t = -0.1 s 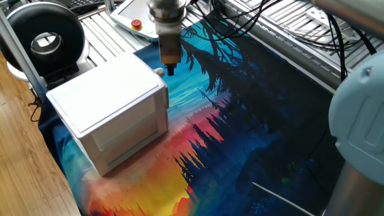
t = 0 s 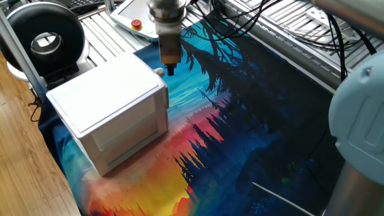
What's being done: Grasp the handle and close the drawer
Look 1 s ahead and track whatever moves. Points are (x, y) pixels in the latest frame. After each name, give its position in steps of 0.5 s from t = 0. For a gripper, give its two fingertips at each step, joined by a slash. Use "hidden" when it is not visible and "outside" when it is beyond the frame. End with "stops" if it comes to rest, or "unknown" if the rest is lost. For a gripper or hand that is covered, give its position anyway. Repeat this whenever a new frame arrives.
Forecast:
gripper: (169, 73)/(167, 51) (174, 62)/(179, 42) (178, 45)/(190, 26)

